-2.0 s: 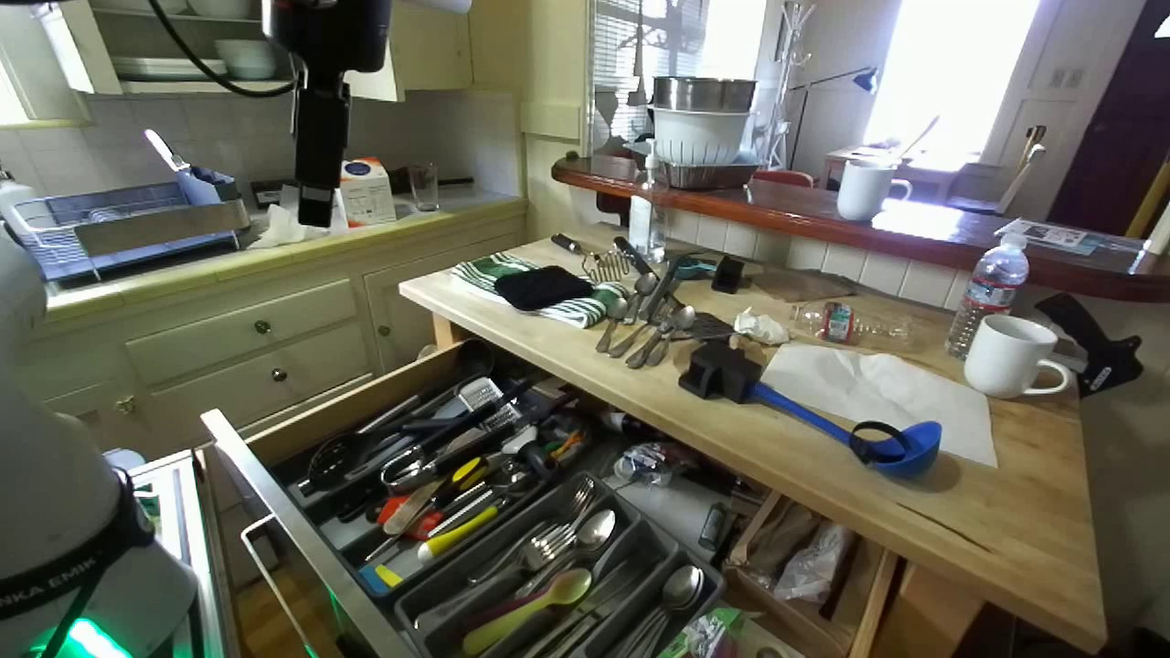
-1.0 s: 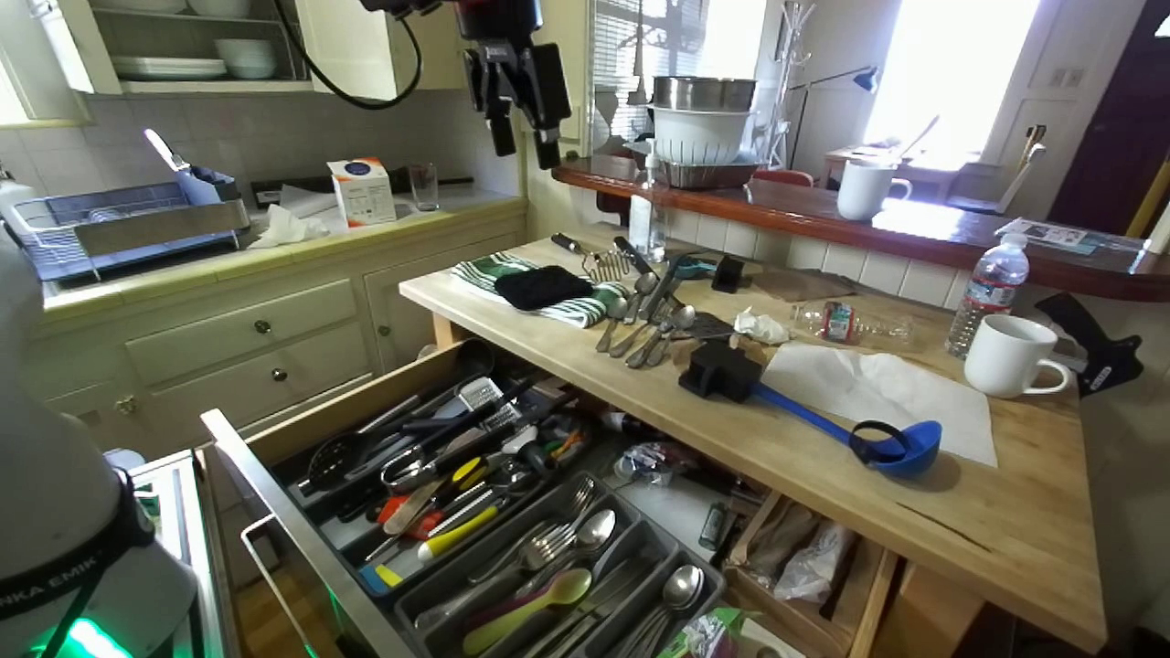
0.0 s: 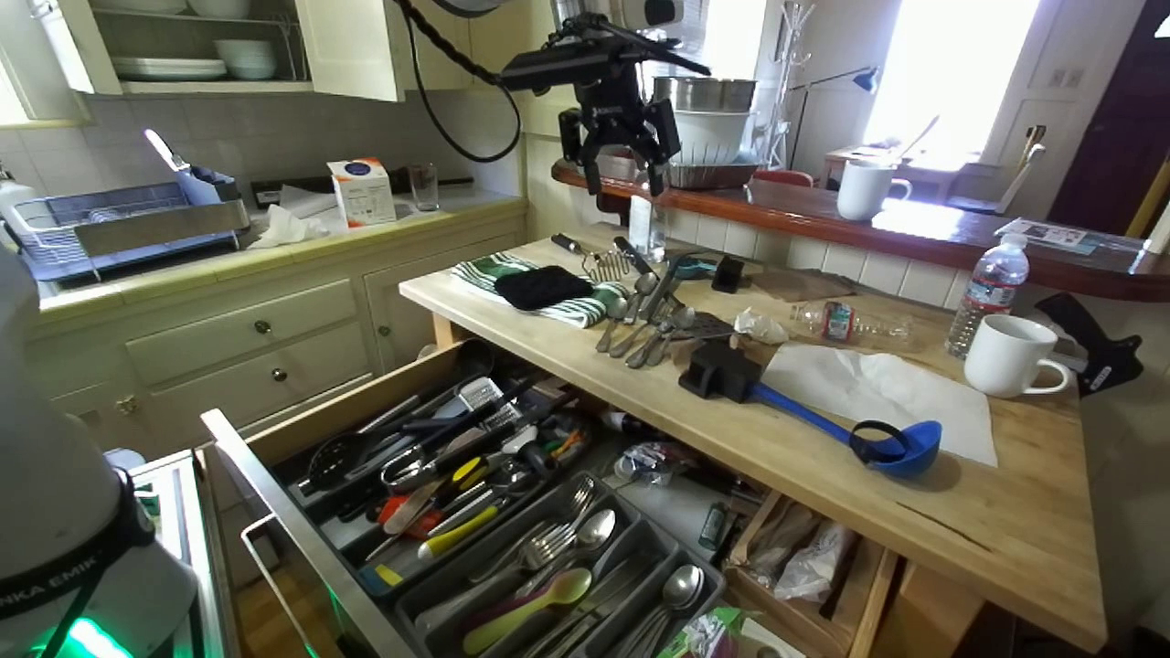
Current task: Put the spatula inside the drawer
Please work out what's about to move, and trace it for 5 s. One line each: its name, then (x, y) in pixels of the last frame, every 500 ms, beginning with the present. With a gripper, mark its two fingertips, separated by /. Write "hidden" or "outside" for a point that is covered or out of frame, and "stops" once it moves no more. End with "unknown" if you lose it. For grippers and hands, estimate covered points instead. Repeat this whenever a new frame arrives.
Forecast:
gripper: (657, 195)/(599, 194) (658, 191)/(600, 191) (693, 206)/(635, 210) (714, 217)/(660, 225) (714, 214)/(660, 222) (696, 239)/(647, 244) (698, 275)/(652, 278) (692, 272)/(648, 275) (680, 281)/(659, 283) stops

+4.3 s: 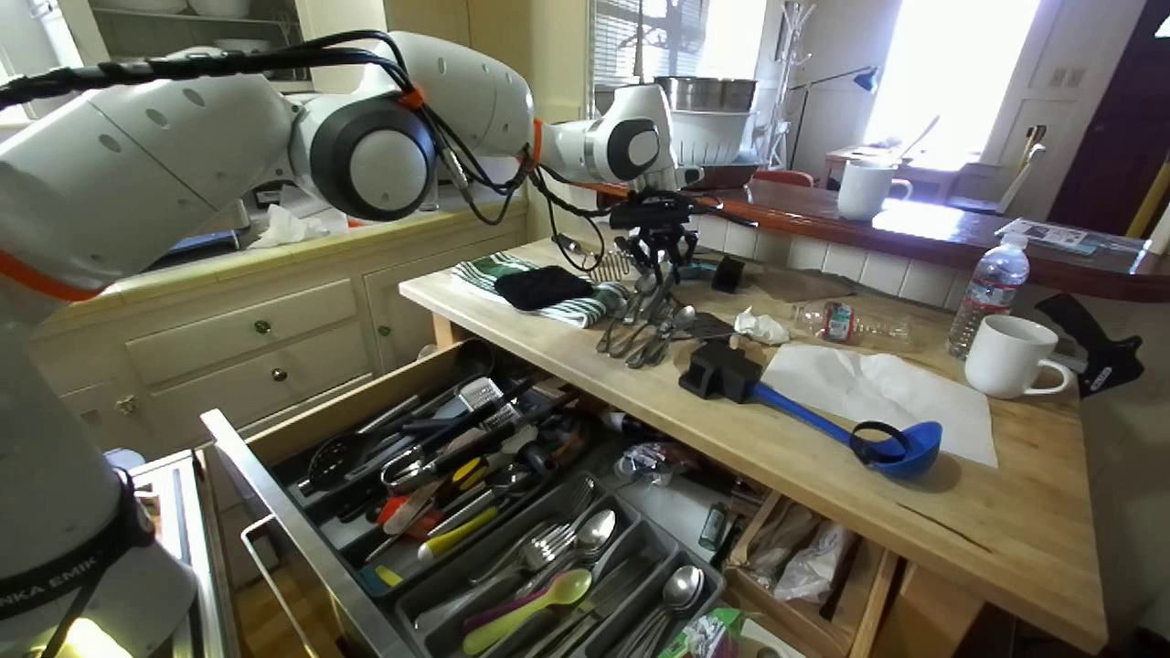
black spatula with grey handle: (673, 285) (673, 285) (673, 285) (671, 286) (662, 284) (648, 278) (631, 278) (602, 277) (558, 289) (499, 316) (450, 342)
gripper: (679, 282)/(662, 283) (682, 285)/(657, 286) (676, 284)/(655, 285) (675, 289)/(658, 290) (669, 285)/(658, 285) (660, 271)/(650, 271) (639, 281)/(629, 280) (617, 274)/(608, 272) (566, 287)/(559, 284) (492, 322)/(489, 319) (409, 356)/(414, 355)

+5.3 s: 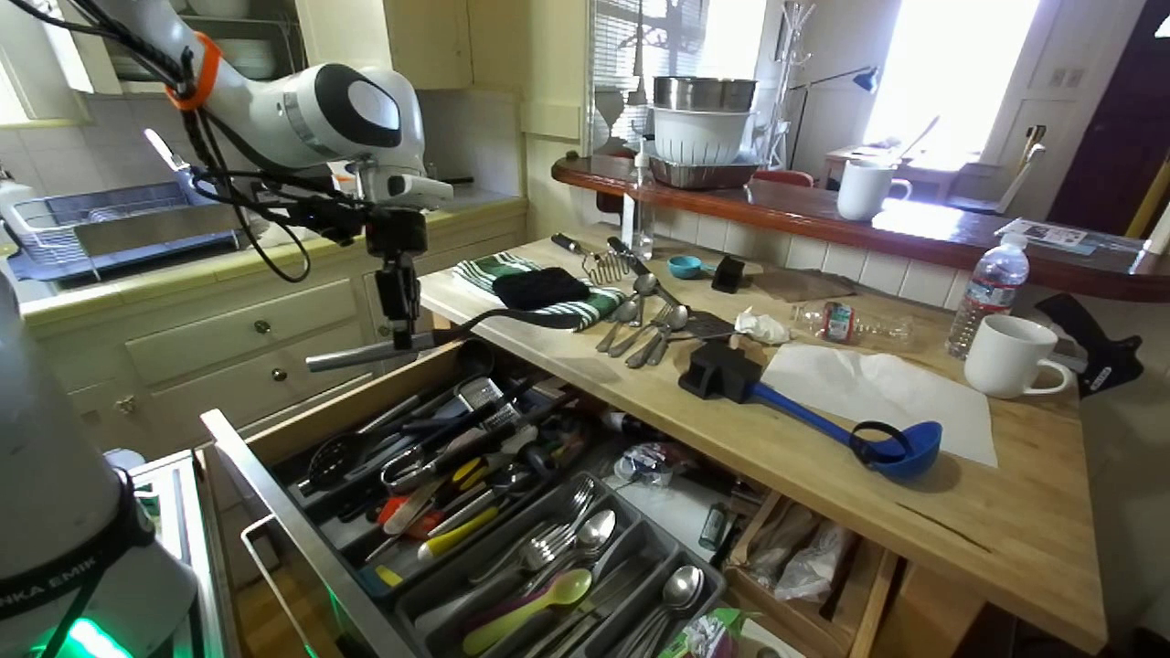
black spatula with grey handle: (442, 336) (437, 333) (393, 343) (408, 351) (413, 360) (438, 361) (461, 364) (480, 369) (494, 373) (492, 374) (483, 370)
gripper: (406, 349)/(409, 348) (408, 345)/(411, 345) (342, 351)/(345, 351) (375, 363)/(374, 364) (393, 355)/(387, 355) (424, 349)/(416, 351) (461, 353)/(450, 356) (486, 376)/(473, 379) (488, 378)/(474, 378) (479, 371)/(466, 370) (468, 351)/(455, 347)

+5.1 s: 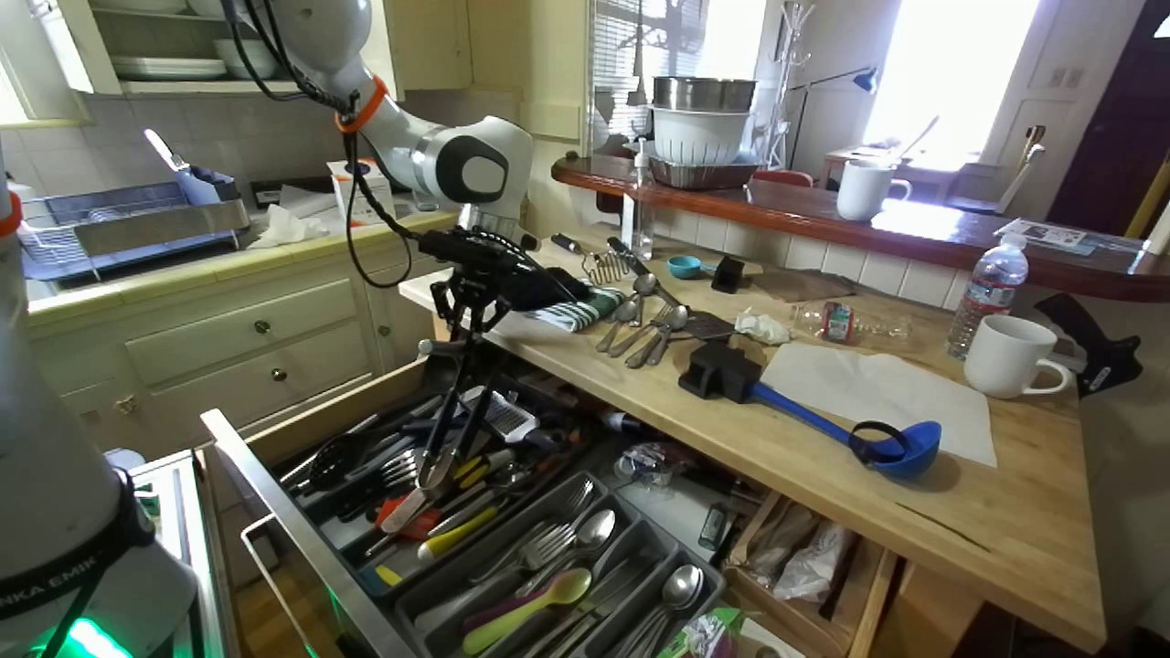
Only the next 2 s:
black spatula with grey handle: (481, 369) (478, 373) (461, 380) (447, 392) (433, 404)
gripper: (468, 351)/(455, 347) (470, 361)/(458, 356) (455, 377)/(443, 371) (444, 382)/(434, 375) (434, 372)/(415, 361)

